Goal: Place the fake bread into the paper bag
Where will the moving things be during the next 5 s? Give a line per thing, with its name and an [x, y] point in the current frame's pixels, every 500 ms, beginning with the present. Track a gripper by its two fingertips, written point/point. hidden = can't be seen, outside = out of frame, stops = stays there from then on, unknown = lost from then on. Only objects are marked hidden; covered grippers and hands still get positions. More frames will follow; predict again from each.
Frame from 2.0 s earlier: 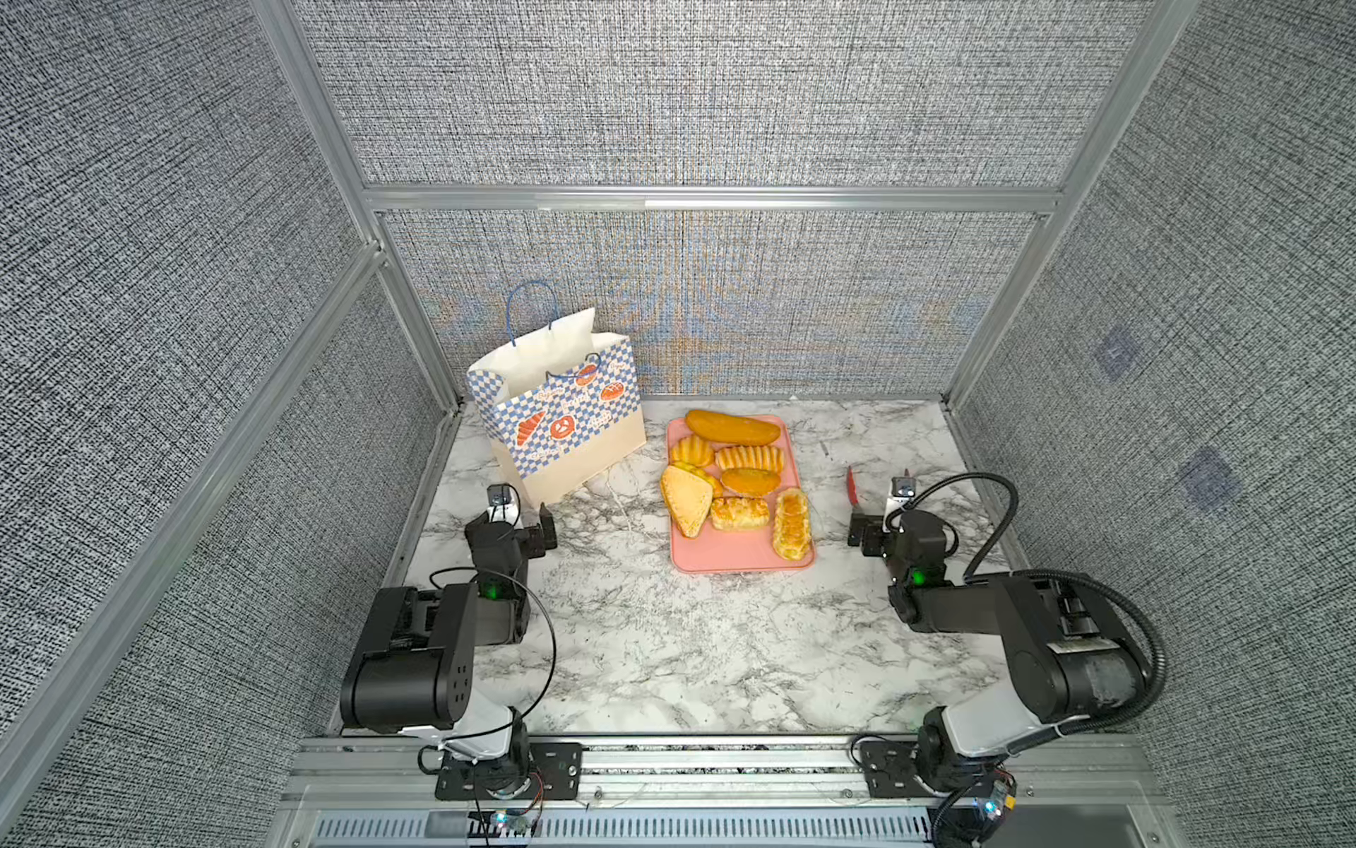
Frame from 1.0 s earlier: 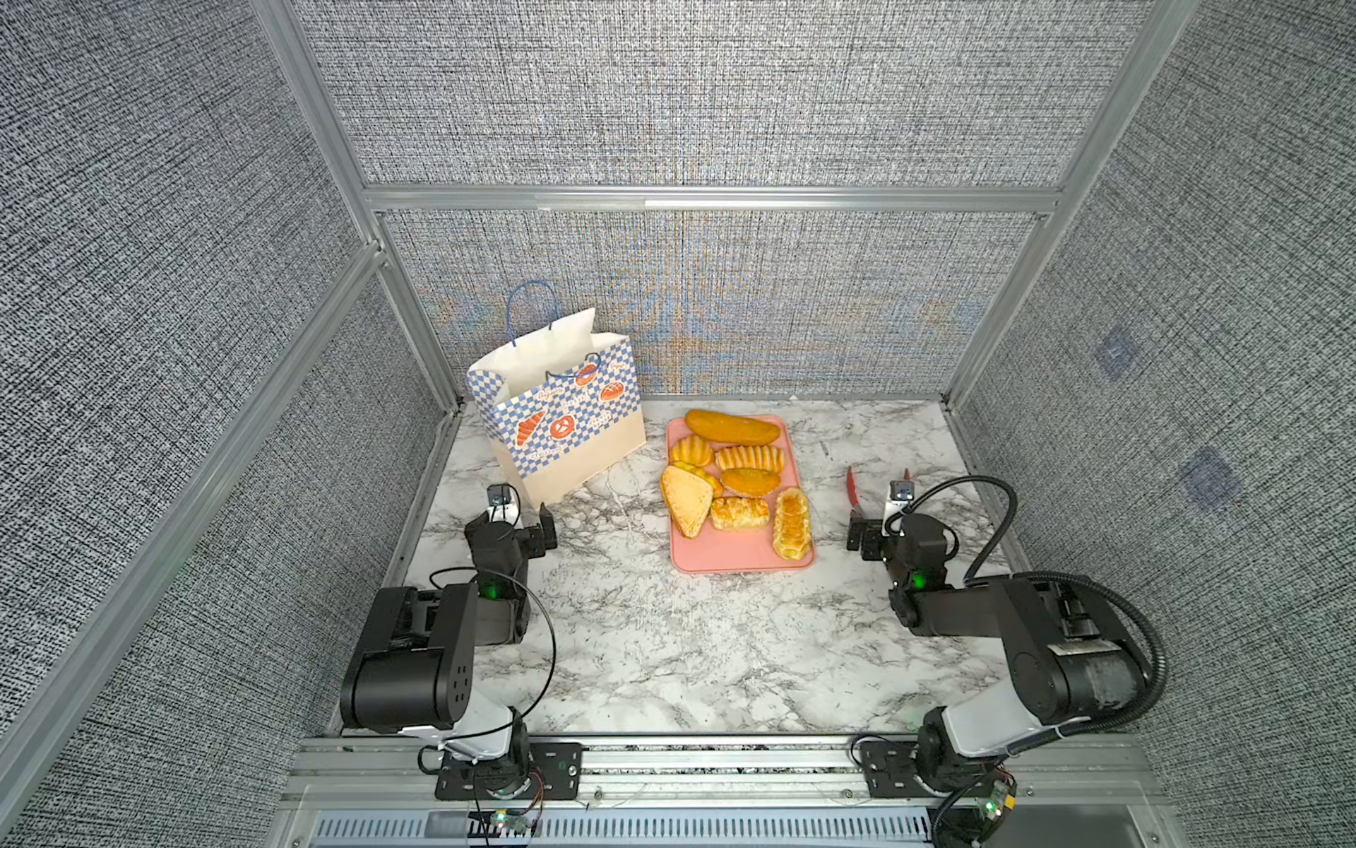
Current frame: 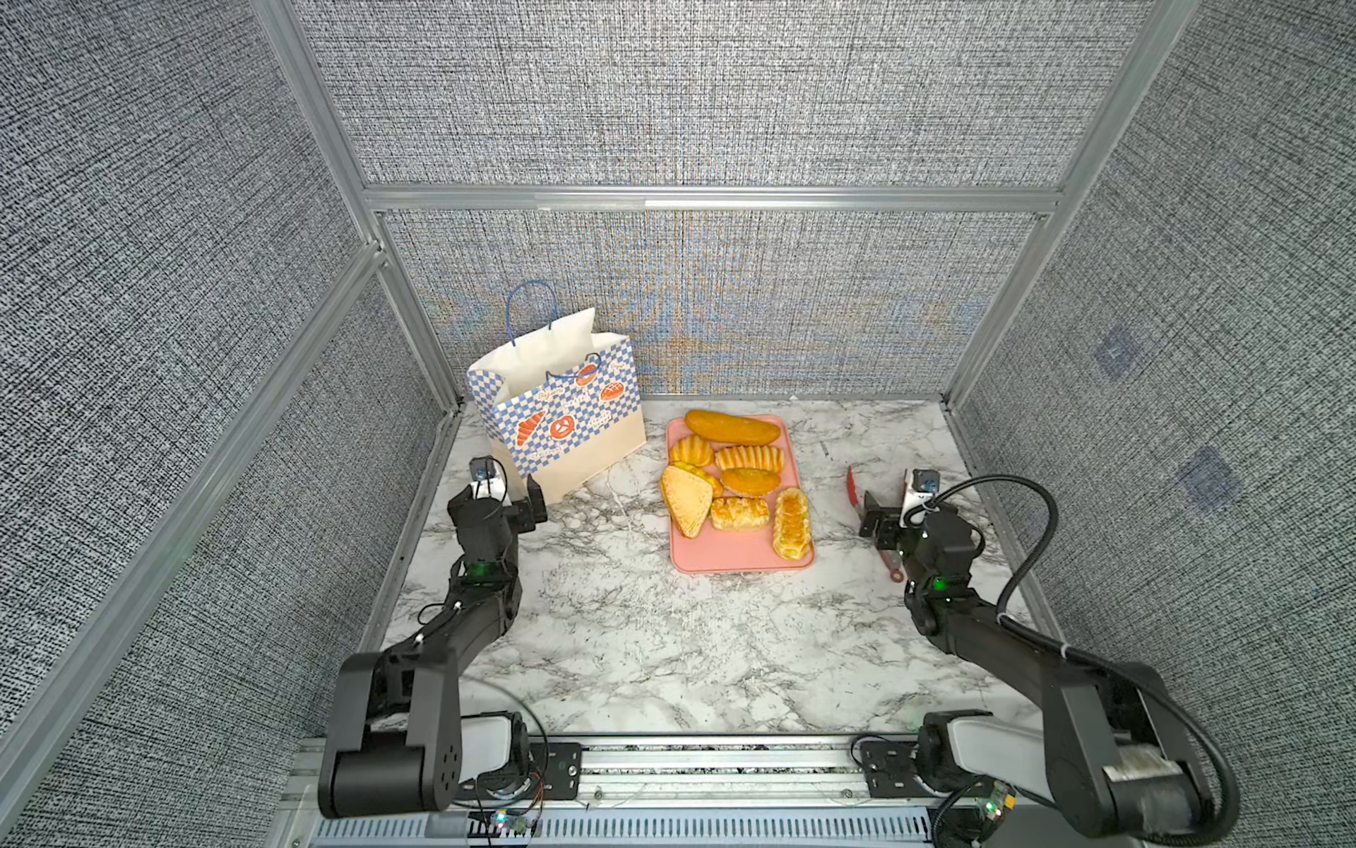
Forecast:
robot's left gripper: [471, 488]/[527, 477] [434, 465]/[492, 439] [429, 370]/[484, 355] [458, 363]/[502, 356] [462, 362]/[505, 359] [479, 359]/[512, 357] [485, 360]/[506, 358] [495, 357]/[498, 356] [490, 367]/[510, 363] [468, 352]/[506, 348] [478, 350]/[517, 350]
robot's right gripper: [867, 494]/[922, 496] [895, 471]/[947, 488] [801, 493]/[827, 497] [726, 504]/[755, 498] [691, 519]/[721, 510] [672, 529]/[702, 520] [671, 536]/[699, 528] [690, 534]/[725, 528] [714, 538]/[750, 533] [706, 529]/[742, 524] [695, 538]/[729, 531]

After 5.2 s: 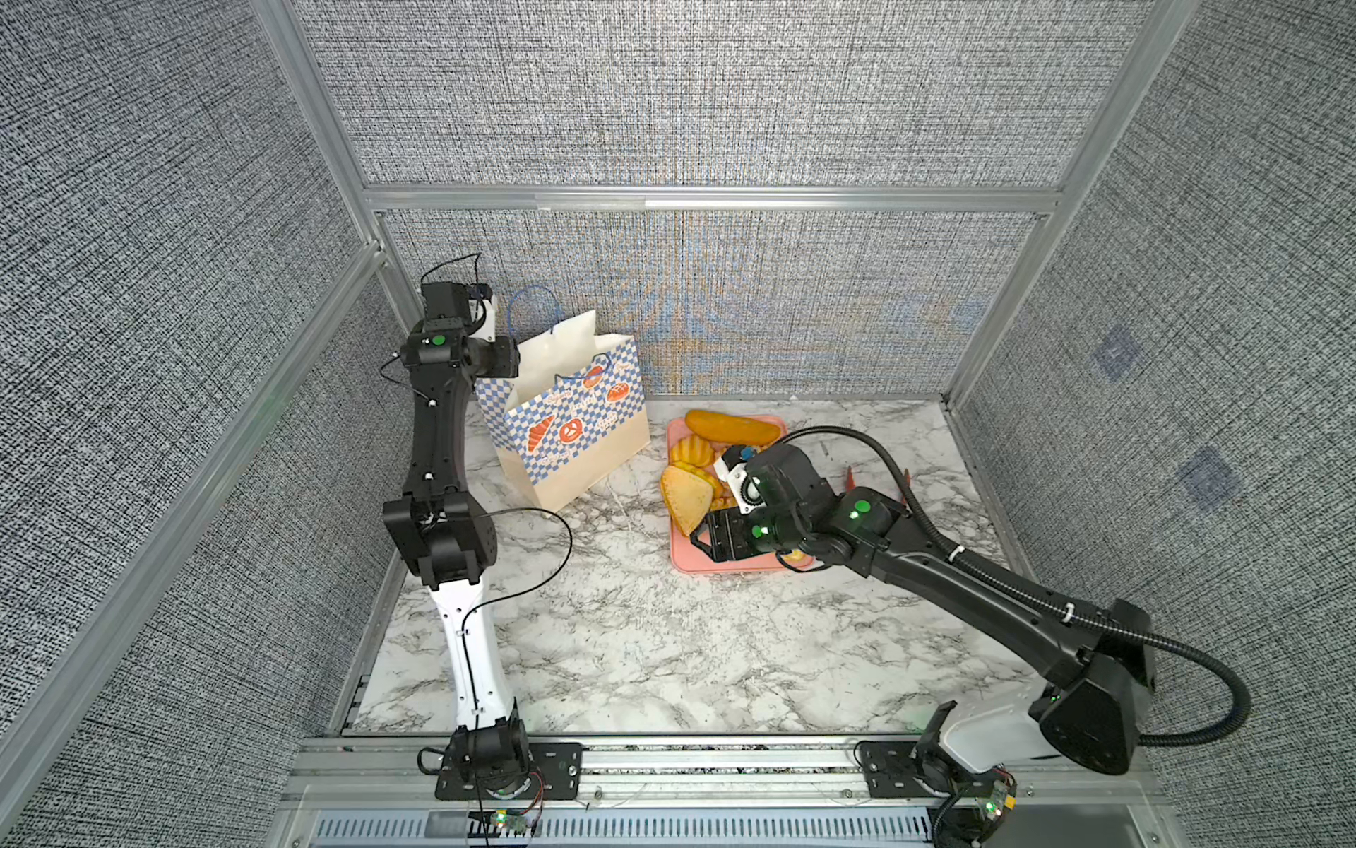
checkered paper bag: [566, 416] [566, 411] [565, 424] [562, 455] [567, 482] [580, 508] [587, 527] stops
robot's left gripper: [487, 355]/[517, 356] [500, 360]/[502, 360] [496, 380]/[498, 380] [506, 441]/[508, 440] [504, 472]/[506, 471] [525, 500]/[526, 498] [534, 515]/[536, 514] [510, 524]/[547, 500] [471, 489]/[527, 463] [463, 464]/[520, 441] [457, 479]/[518, 458]
robot's right gripper: [692, 539]/[725, 532] [694, 535]/[722, 530] [747, 510]/[776, 506] [793, 518]/[836, 508] [796, 511]/[840, 501] [797, 509]/[840, 500] [793, 503]/[835, 496] [802, 501]/[846, 497] [842, 482]/[897, 490] [873, 494]/[926, 509] [873, 544]/[916, 559]

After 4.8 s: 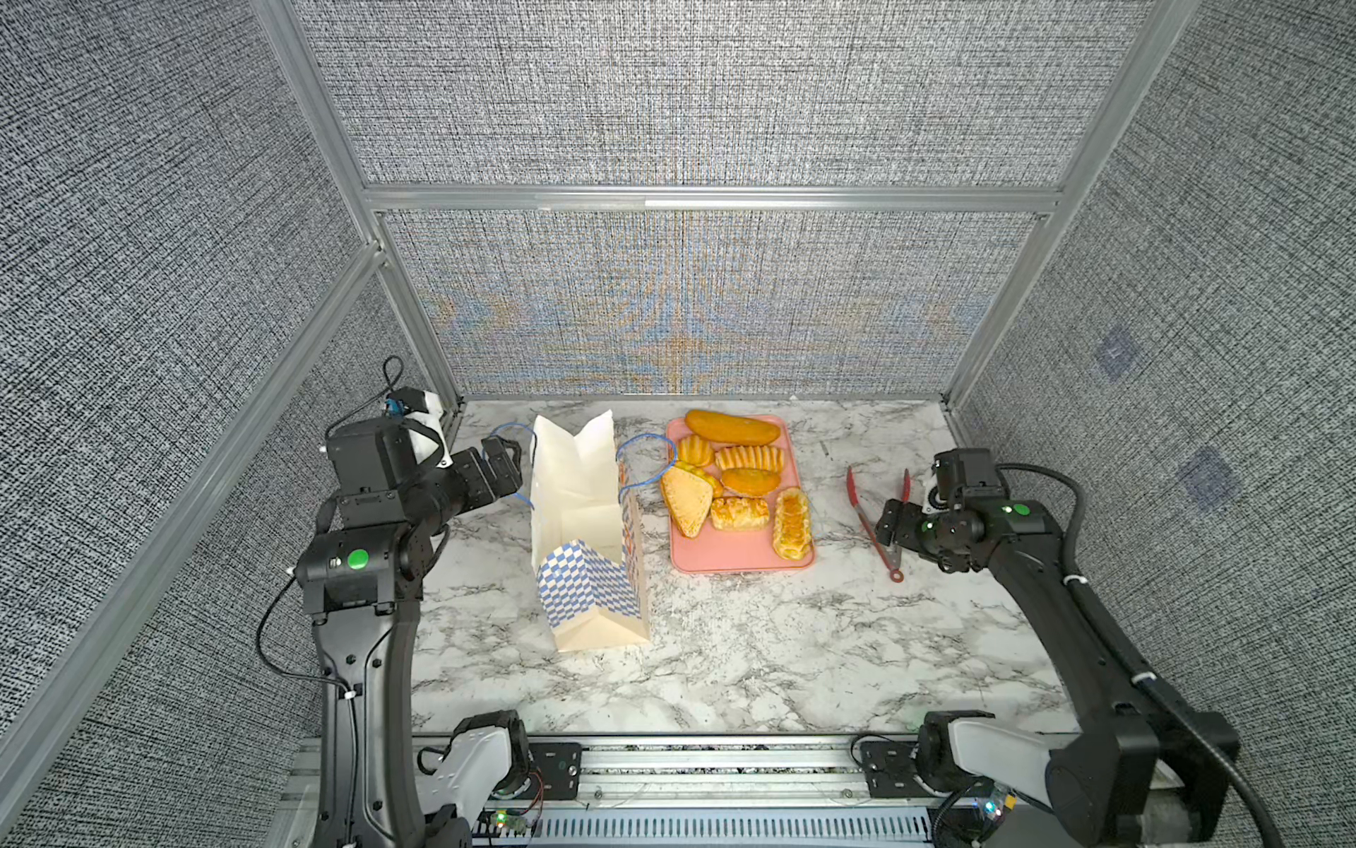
red-tipped tongs: [884, 522] [884, 522] [884, 522] [883, 521] [878, 519] [873, 517] [875, 515] [886, 515] [891, 503] [892, 502] [862, 494]
robot's left gripper: [456, 469]/[516, 447] [460, 484]/[520, 465] [473, 491]/[530, 471] [477, 491]/[531, 469] [479, 497]/[532, 474] [480, 499]/[533, 476] [482, 499]/[534, 476] [481, 494]/[533, 471] [474, 489]/[529, 467] [471, 489]/[526, 466] [442, 496]/[507, 473]
robot's right gripper: [877, 530]/[928, 547] [869, 549]/[912, 562] [875, 545]/[914, 557] [869, 538]/[908, 551] [859, 540]/[894, 549] [859, 537]/[895, 545] [862, 535]/[890, 541] [876, 531]/[894, 535] [879, 515]/[899, 519] [888, 515]/[908, 519] [859, 511]/[879, 512]

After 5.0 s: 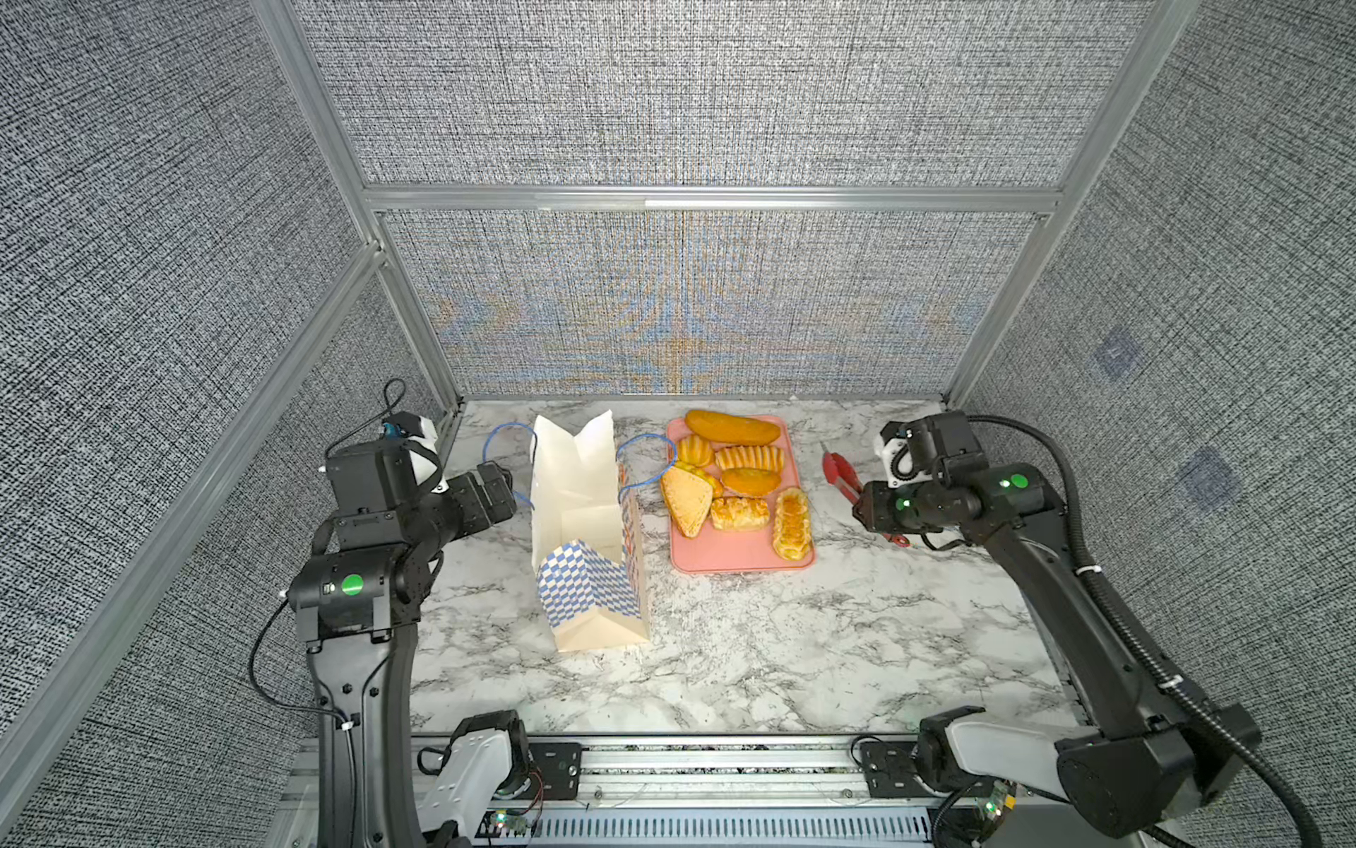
red-tipped tongs: [860, 494] [851, 511] [842, 527] [833, 541] [827, 540] [823, 538] [825, 537] [833, 529] [838, 499] [832, 463] [809, 448]
long flaky pastry: [790, 524] [790, 524] [790, 524] [790, 524] [790, 523] [788, 521] [788, 517] [795, 505] [795, 466] [782, 420] [750, 398]
robot's left gripper: [443, 498]/[507, 475] [467, 529]/[527, 509] [496, 529]/[543, 512] [507, 526]/[550, 510] [518, 528]/[554, 514] [523, 527]/[553, 514] [526, 526]/[551, 515] [529, 520]/[548, 512] [536, 515]/[540, 513] stops
robot's right gripper: [856, 512]/[876, 512] [848, 541]/[868, 541] [842, 559]/[862, 560] [832, 558]/[857, 560] [825, 557]/[850, 559] [818, 558]/[843, 560] [824, 553]/[841, 556] [838, 548]/[853, 550] [849, 514]/[864, 516] [843, 488]/[856, 490] [821, 474]/[832, 475]

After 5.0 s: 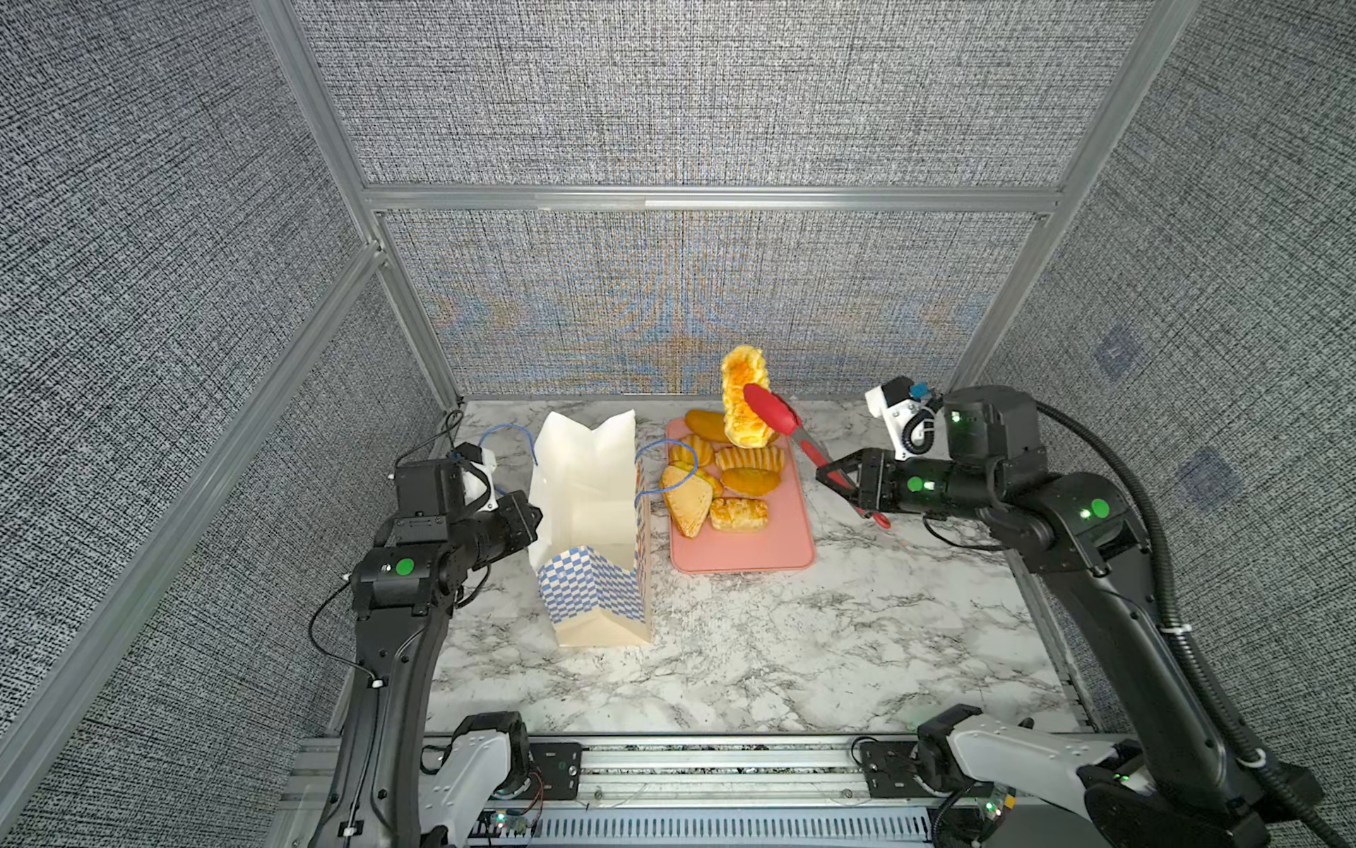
red-tipped tongs: [807, 447] [741, 452] [681, 463] [661, 480] [655, 494] [657, 493] [665, 481] [713, 449] [809, 473] [824, 501] [820, 511]
long flaky pastry: [748, 396] [671, 404] [609, 423] [593, 447] [596, 469] [599, 481] [593, 562] [593, 566] hidden hidden hidden
robot's right gripper: [818, 474]/[829, 475] [760, 481]/[770, 479] [701, 491]/[712, 487] [679, 506]/[692, 499] [676, 522]/[691, 513] [670, 524]/[692, 511] [671, 512]/[694, 498] [718, 479]/[743, 469] [810, 494]/[835, 492] [816, 519]/[840, 522] [809, 524]/[828, 532]

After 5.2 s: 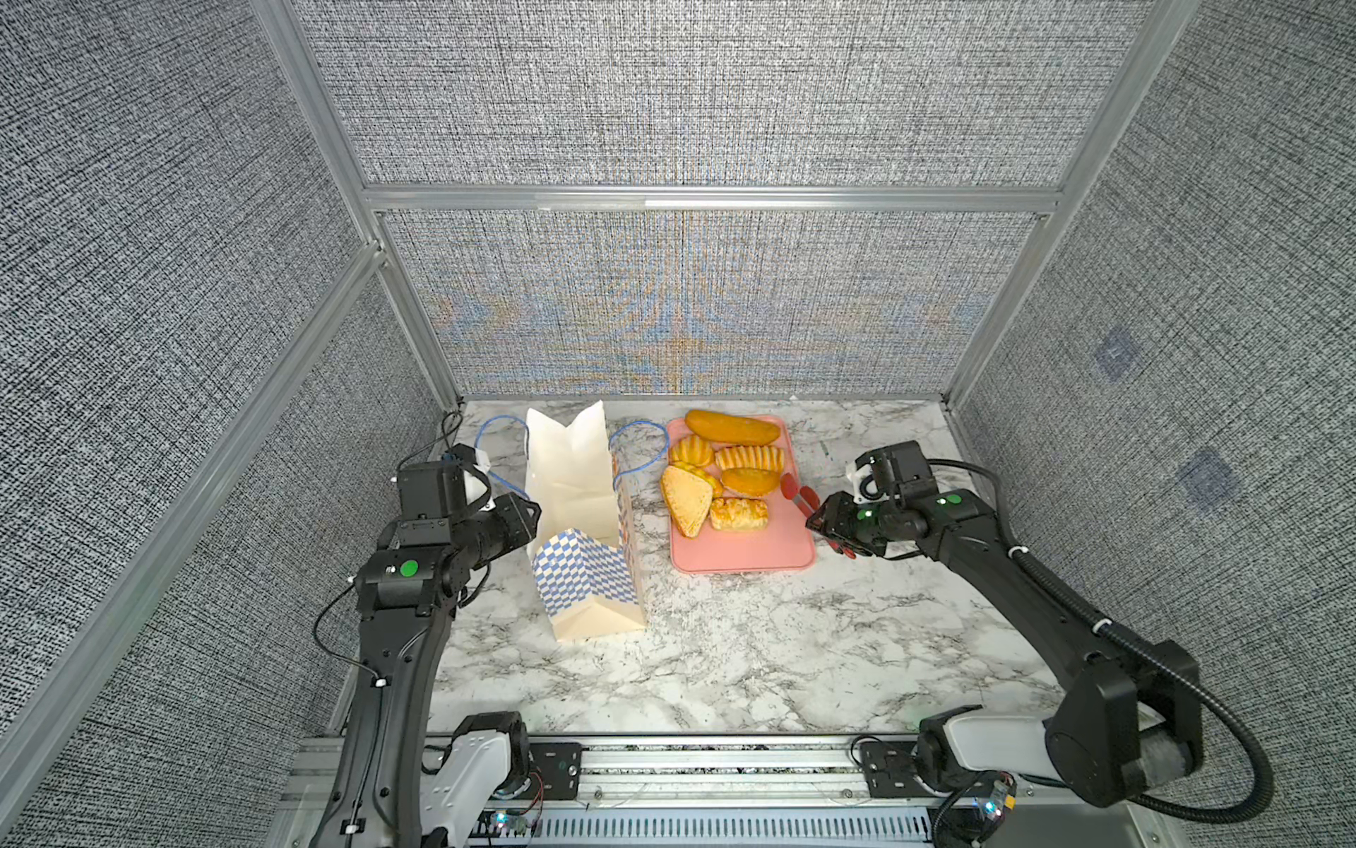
red-tipped tongs: [818, 513] [806, 509] [797, 505] [791, 502] [792, 499] [794, 495] [801, 492] [811, 485] [819, 473] [823, 458] [820, 443]
oval golden bun: [750, 481] [750, 481] [749, 481] [748, 481] [748, 476] [748, 470] [752, 465] [757, 455] [762, 441] [763, 423] [759, 405]
robot's right gripper: [807, 524]/[827, 534] [796, 516]/[813, 529] [789, 513]/[806, 526] [783, 508]/[798, 522] [784, 508]/[796, 518] [788, 505]/[799, 514] [799, 506]/[810, 515] [808, 499]/[819, 507] [817, 488]/[829, 496] [823, 474]/[836, 481] [822, 464]/[834, 471]

